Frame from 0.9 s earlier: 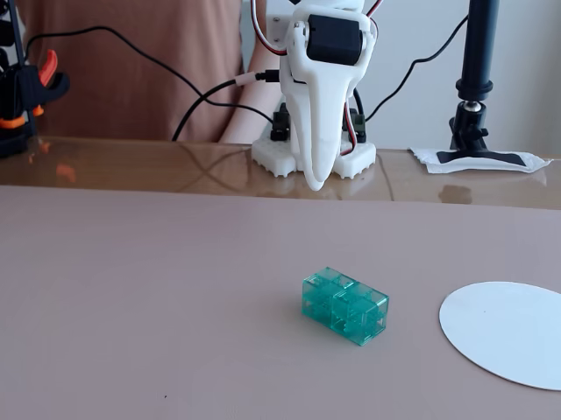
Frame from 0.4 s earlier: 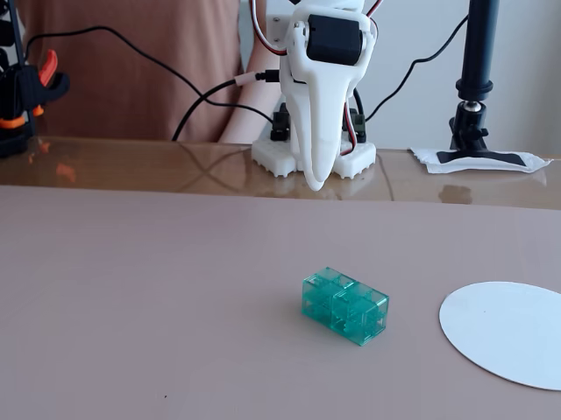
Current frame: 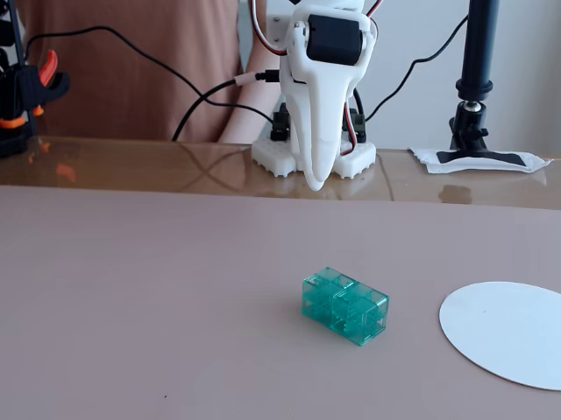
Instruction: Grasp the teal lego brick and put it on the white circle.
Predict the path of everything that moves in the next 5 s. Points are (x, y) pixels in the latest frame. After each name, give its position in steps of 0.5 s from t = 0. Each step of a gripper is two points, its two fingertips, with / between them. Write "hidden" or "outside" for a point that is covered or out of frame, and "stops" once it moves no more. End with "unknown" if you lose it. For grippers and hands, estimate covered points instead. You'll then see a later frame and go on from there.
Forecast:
teal translucent lego brick: (345, 305) (345, 305) (345, 305) (345, 305) (345, 305) (345, 305) (347, 294) (360, 240) (424, 172) (509, 145) (511, 209)
white robot gripper: (320, 181)/(316, 190) (320, 181)/(316, 190) (320, 181)/(316, 190) (341, 160)/(337, 172) (346, 158)/(343, 161) (344, 244)/(354, 229) (343, 303)/(364, 275) (349, 256)/(367, 230) (417, 191)/(411, 174) (520, 152)/(479, 147) (537, 196)/(490, 190)

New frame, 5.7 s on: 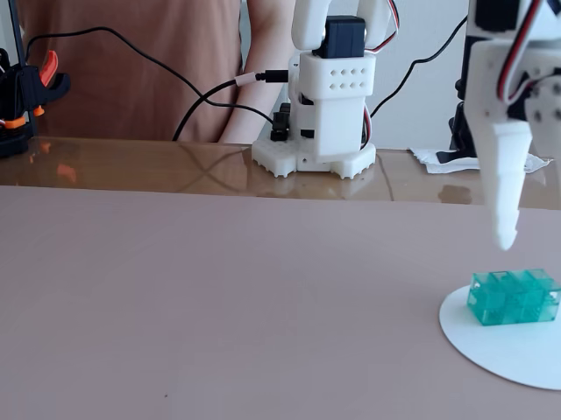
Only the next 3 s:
white robot gripper: (559, 257)/(505, 249) (509, 89)/(494, 95) (388, 34)/(381, 38) (323, 109)/(321, 119) (300, 182)/(299, 184) stops

